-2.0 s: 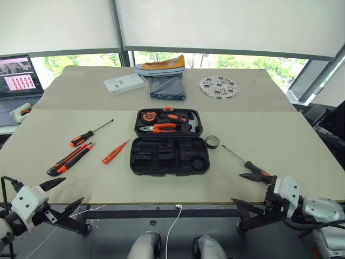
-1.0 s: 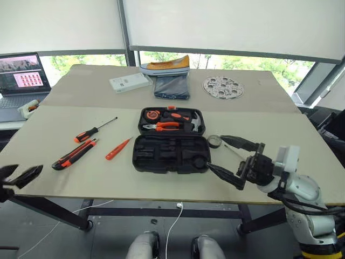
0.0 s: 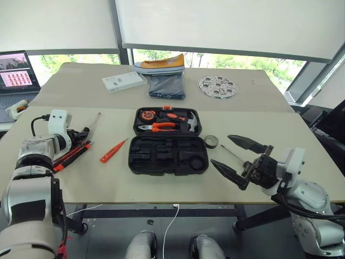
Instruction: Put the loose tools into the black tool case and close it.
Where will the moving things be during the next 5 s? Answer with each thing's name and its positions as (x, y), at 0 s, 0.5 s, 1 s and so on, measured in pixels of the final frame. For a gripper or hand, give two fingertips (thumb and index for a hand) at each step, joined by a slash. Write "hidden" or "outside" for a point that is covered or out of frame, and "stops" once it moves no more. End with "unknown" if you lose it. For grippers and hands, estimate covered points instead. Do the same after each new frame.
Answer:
black and orange screwdriver: (86, 131) (115, 134) (143, 137) (166, 140) (161, 141) (161, 142) (163, 142) (164, 143) (163, 144) (161, 145) (164, 145)
orange and black utility knife: (68, 158) (69, 157) (70, 157) (71, 156) (70, 156) (71, 156) (75, 155) (76, 156) (73, 158) (71, 161) (75, 159)
left gripper: (85, 128)/(89, 131) (112, 132)/(115, 135) (139, 135)/(141, 139) (161, 138)/(162, 142) (156, 139)/(157, 144) (163, 133)/(164, 141) (165, 140)/(166, 143) (158, 146)/(160, 155) (132, 158)/(137, 182) (150, 154)/(154, 181) (155, 154)/(159, 182)
right gripper: (227, 136)/(210, 160) (229, 136)/(214, 160) (231, 135)/(219, 160) (231, 133)/(220, 158) (230, 137)/(219, 161) (234, 142)/(224, 165) (236, 143)/(223, 164) (256, 158)/(239, 176) (301, 191)/(278, 202) (270, 158)/(254, 173) (269, 173)/(261, 179)

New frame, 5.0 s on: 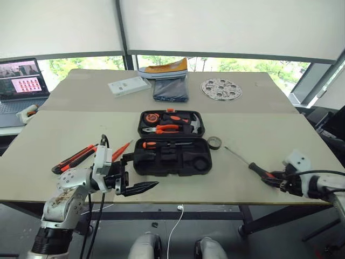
black and orange screwdriver: (164, 145) (154, 145) (155, 144) (157, 144) (154, 144) (154, 144) (153, 145) (154, 145) (154, 143) (151, 145) (154, 144)
black and orange screwdriver: (254, 167) (224, 139) (197, 143) (175, 146) (172, 147) stops
orange voltage tester pen: (119, 152) (109, 154) (111, 153) (112, 152) (108, 153) (108, 153) (106, 155) (107, 155) (107, 154) (103, 156) (107, 149)
orange and black utility knife: (75, 159) (62, 165) (63, 164) (64, 163) (61, 165) (61, 165) (60, 165) (62, 164) (63, 162) (59, 166) (62, 163)
roll of black tape: (214, 143) (203, 140) (204, 140) (205, 140) (204, 140) hidden hidden (204, 140) stops
black tool case: (172, 144) (161, 144) (163, 143) (164, 142) (162, 142) (162, 142) (160, 143) (161, 143) (162, 142) (158, 144) (161, 143)
left gripper: (155, 154)/(159, 182) (138, 147)/(149, 169) (130, 149)/(143, 171) (124, 151)/(139, 171) (123, 150)/(138, 169) (121, 151)/(136, 169) (113, 152)/(129, 170) (43, 186)/(67, 194) (55, 173)/(76, 180) (96, 147)/(111, 154) (105, 149)/(109, 153)
right gripper: (269, 173)/(261, 179) (237, 140)/(233, 149) (208, 141)/(205, 149) (184, 141)/(183, 149) (182, 125)/(183, 136) (169, 145)/(169, 147) (165, 145)/(165, 147) (201, 148)/(196, 170) (220, 146)/(213, 171) (213, 137)/(206, 164) (211, 135)/(203, 162)
human hand: outside outside outside outside outside outside outside (325, 124)/(327, 129) outside (315, 117)/(314, 121) outside

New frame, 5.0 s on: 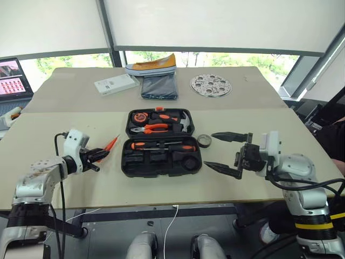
orange voltage tester pen: (107, 149) (148, 153) (145, 154) (145, 153) (144, 154) (145, 154) (146, 154) (147, 153) (147, 153) (142, 156) (142, 156)
left gripper: (105, 149)/(109, 153) (141, 148)/(142, 157) (140, 149)/(141, 157) (141, 147)/(142, 158) (143, 146)/(143, 159) (144, 148)/(144, 156) (146, 151)/(146, 154) (88, 163)/(100, 165) (31, 176)/(54, 176) (42, 153)/(61, 159) (59, 158)/(73, 165)
right gripper: (211, 135)/(203, 162) (208, 136)/(201, 162) (210, 137)/(202, 161) (209, 139)/(201, 162) (208, 141)/(200, 165) (206, 143)/(199, 167) (205, 146)/(198, 169) (205, 146)/(198, 171) (205, 146)/(197, 173) (204, 147)/(195, 173) (203, 149)/(194, 175)

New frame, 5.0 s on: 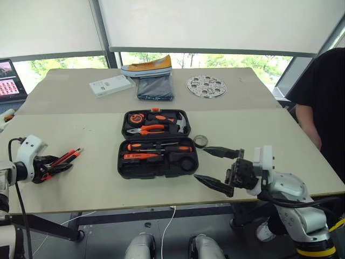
black and orange screwdriver: (150, 145) (155, 144) (152, 144) (154, 144) (156, 144) (156, 145) (156, 146) stops
black and orange screwdriver: (168, 149) (172, 148) (170, 148) (172, 148) (174, 148) (174, 149) stops
orange voltage tester pen: (142, 156) (147, 154) (144, 155) (146, 154) (149, 154) (149, 155) (149, 157) stops
orange and black utility knife: (57, 166) (99, 154) (143, 162) (154, 163) (158, 162) (159, 166) (159, 168) stops
black tool case: (157, 144) (163, 143) (160, 143) (162, 143) (164, 143) (164, 144) stops
left gripper: (59, 158)/(73, 165) (106, 145)/(111, 155) (146, 155)/(149, 168) (157, 156)/(159, 169) (160, 155)/(161, 168) (161, 148)/(163, 167) (164, 143)/(166, 156) (162, 158)/(163, 161) (164, 159)/(165, 161) (164, 165)/(164, 168) (162, 168)/(162, 171)
right gripper: (203, 149)/(194, 175) (213, 148)/(206, 175) (221, 150)/(215, 176) (220, 150)/(215, 176) (218, 151)/(212, 176) (216, 149)/(210, 174) (215, 142)/(208, 167) (212, 145)/(205, 169) (212, 147)/(204, 170) stops
human hand: (321, 145)/(319, 151) (326, 148)/(325, 154) (324, 147)/(323, 154) (327, 149)/(326, 155) (329, 150)/(328, 156) (328, 149)/(327, 155) (327, 149)/(326, 155) (329, 150)/(328, 156) stops

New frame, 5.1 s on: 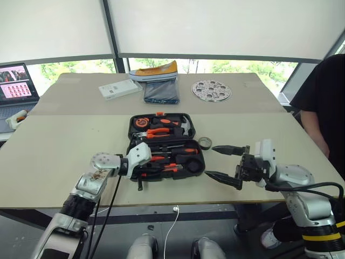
black and orange screwdriver: (156, 148) (155, 148) (154, 148) (151, 149) (149, 148) (148, 148) (148, 148) (150, 148) (152, 150) (155, 153) (159, 157)
black and orange screwdriver: (174, 152) (174, 152) (172, 152) (170, 153) (168, 151) (167, 151) (167, 151) (169, 151) (171, 153) (174, 157) (179, 162)
orange voltage tester pen: (149, 159) (148, 160) (147, 160) (144, 162) (142, 160) (141, 160) (141, 160) (143, 159) (145, 161) (147, 164) (151, 168)
orange and black utility knife: (158, 170) (157, 171) (156, 171) (154, 173) (151, 170) (151, 170) (151, 170) (152, 170) (154, 173) (157, 176) (160, 182)
roll of black tape: (205, 143) (204, 143) (203, 142) (202, 142) (202, 141) (198, 133) (189, 157) (189, 163) (191, 167) (194, 172) (199, 179)
black tool case: (164, 147) (163, 147) (162, 147) (159, 148) (157, 146) (156, 146) (156, 146) (158, 147) (160, 148) (164, 151) (168, 155)
left gripper: (161, 169)/(162, 172) (129, 147)/(138, 166) (123, 152)/(133, 173) (139, 141)/(148, 165) (137, 144)/(146, 170) (137, 145)/(146, 172) (132, 156)/(141, 182) (118, 144)/(127, 161) (115, 138)/(121, 147) (126, 143)/(129, 148) (131, 148)/(133, 152)
right gripper: (211, 148)/(204, 172) (250, 155)/(236, 173) (241, 154)/(230, 171) (207, 135)/(206, 155) (198, 137)/(202, 147) (199, 133)/(197, 141) (193, 156)/(190, 164) (197, 141)/(195, 151) (199, 132)/(198, 141) (196, 138)/(196, 143) (202, 144)/(201, 148)
human hand: (328, 153)/(328, 159) (329, 151)/(328, 157) (328, 148)/(327, 154) (328, 145)/(327, 151) (323, 143)/(322, 149) (321, 142)/(321, 148) (322, 143)/(321, 149) (324, 145)/(323, 151) (325, 145)/(324, 152) stops

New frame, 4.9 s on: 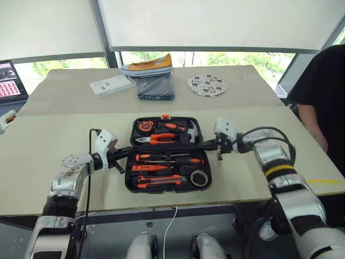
black tool case: (168, 155) (170, 158) (170, 159) (169, 158) (168, 146) (169, 158) (174, 170) (172, 170) (165, 158) (163, 153) (163, 155)
left gripper: (135, 148)/(135, 151) (115, 148)/(125, 154) (135, 139)/(135, 143) (140, 139)/(139, 143) (133, 131)/(134, 135) (127, 142)/(129, 146) (109, 152)/(117, 164) (139, 142)/(139, 145) (126, 155)/(127, 159) (130, 145)/(131, 146) (168, 147)/(169, 149)
right gripper: (197, 145)/(197, 148) (222, 139)/(216, 149) (202, 134)/(201, 138) (198, 138)/(198, 142) (200, 128)/(201, 132) (210, 141)/(208, 145) (233, 165)/(229, 173) (210, 193)/(210, 195) (194, 164)/(194, 167) (195, 155)/(194, 157) (192, 161)/(191, 163)
human hand: (327, 146)/(326, 152) outside outside (323, 144)/(322, 150) (322, 143)/(321, 149) (321, 144)/(320, 151) (326, 147)/(325, 154) (323, 147)/(322, 154) (320, 145)/(319, 152) (326, 145)/(328, 155) (325, 149)/(324, 156)

